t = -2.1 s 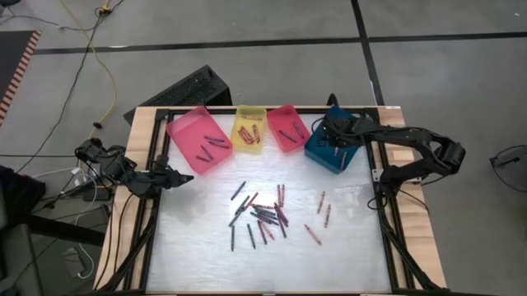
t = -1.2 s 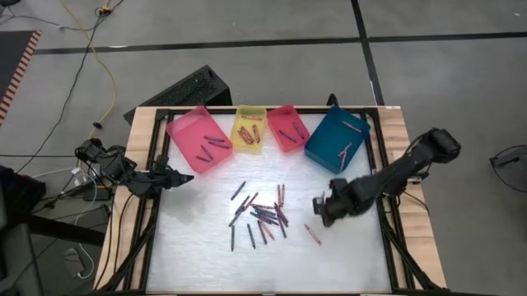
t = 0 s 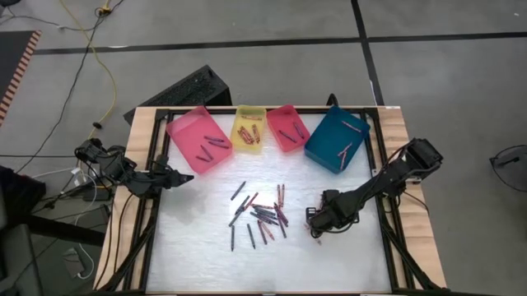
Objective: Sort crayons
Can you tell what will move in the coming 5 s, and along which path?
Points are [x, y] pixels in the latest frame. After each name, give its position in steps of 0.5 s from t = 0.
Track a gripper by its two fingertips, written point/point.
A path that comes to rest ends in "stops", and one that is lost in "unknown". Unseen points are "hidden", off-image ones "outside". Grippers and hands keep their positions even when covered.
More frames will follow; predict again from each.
orange crayon: [320, 202] [300, 196] [284, 188] [285, 188] [286, 188] [286, 188] [286, 188] hidden hidden hidden hidden
pink crayon: hidden [315, 210] hidden hidden [335, 144] hidden [335, 144] stops
purple crayon: [281, 212] [281, 212] [281, 212] [281, 212] [281, 212] [281, 212] [281, 212] [281, 212] [281, 212] [278, 208] [273, 200]
robot's right gripper: [327, 219]/[327, 219] [310, 213]/[310, 213] [306, 165]/[306, 165] [334, 141]/[334, 141] [337, 138]/[340, 139] [316, 144]/[319, 144] [294, 179]/[297, 178] [273, 191]/[276, 190] [276, 193]/[279, 191] [279, 191]/[282, 190] [280, 195]/[283, 193]

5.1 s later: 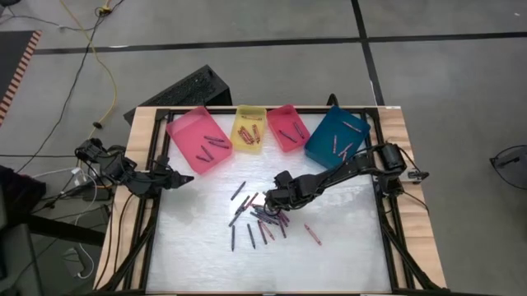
robot's right gripper: [281, 194]/[284, 193] [281, 195]/[281, 195] [277, 174]/[277, 174] [305, 140]/[305, 140] [301, 138]/[301, 138] [273, 125]/[274, 125] [248, 129]/[248, 129] [249, 124]/[249, 124] [250, 125]/[252, 123] [283, 159]/[286, 157] [289, 185]/[292, 183]

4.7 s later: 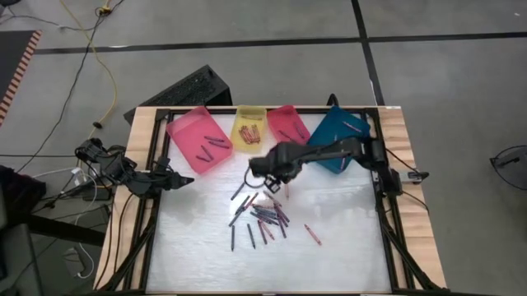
orange crayon: [287, 188] hidden [287, 188] [287, 188] [272, 200] stops
pink crayon: [313, 234] [313, 234] [313, 234] [313, 234] [313, 234] [313, 234] hidden [338, 210] hidden hidden hidden
robot's right gripper: [289, 174]/[292, 172] [286, 188]/[289, 187] [285, 182]/[288, 180] [286, 183]/[288, 182] [287, 193]/[289, 191] [293, 207]/[296, 205] [310, 237]/[313, 235] [312, 243]/[314, 241] [341, 211]/[345, 210] [357, 194]/[361, 194] [364, 184]/[367, 185]

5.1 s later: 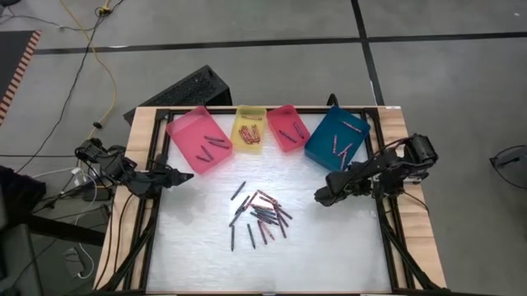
robot's right gripper: [365, 183]/[368, 184] [368, 181]/[371, 182] [352, 186]/[355, 186] [363, 179]/[364, 178] [371, 178]/[371, 178] [366, 182]/[366, 182] [369, 181]/[369, 181] [372, 188]/[372, 188] [370, 188]/[370, 188] [370, 187]/[370, 187] [357, 192]/[357, 192]

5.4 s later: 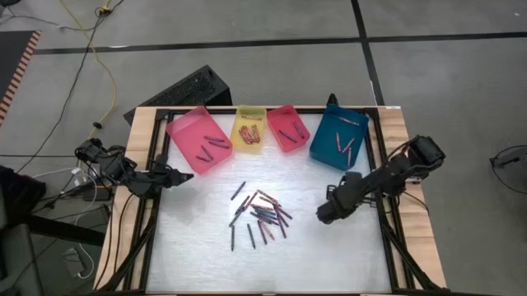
robot's right gripper: [356, 192]/[356, 192] [364, 181]/[364, 181] [360, 183]/[360, 183] [369, 178]/[369, 178] [365, 185]/[365, 185] [347, 193]/[347, 193] [323, 191]/[323, 191] [296, 203]/[296, 203] [288, 200]/[288, 200] [289, 204]/[297, 203] [289, 201]/[298, 200]

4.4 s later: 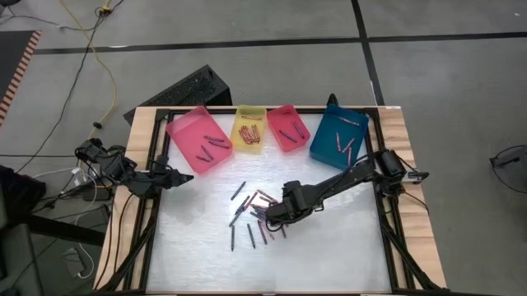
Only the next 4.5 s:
pink crayon: [263, 206] [263, 206] [263, 206] [263, 206] hidden hidden hidden hidden [327, 142] hidden
robot's right gripper: [290, 206]/[296, 205] [289, 199]/[299, 198] [290, 205]/[296, 204] [292, 204]/[293, 203] [296, 199]/[296, 199] [312, 166]/[312, 166] [338, 143]/[338, 143] [338, 139]/[338, 139] [336, 139]/[341, 140] [288, 154]/[292, 152]

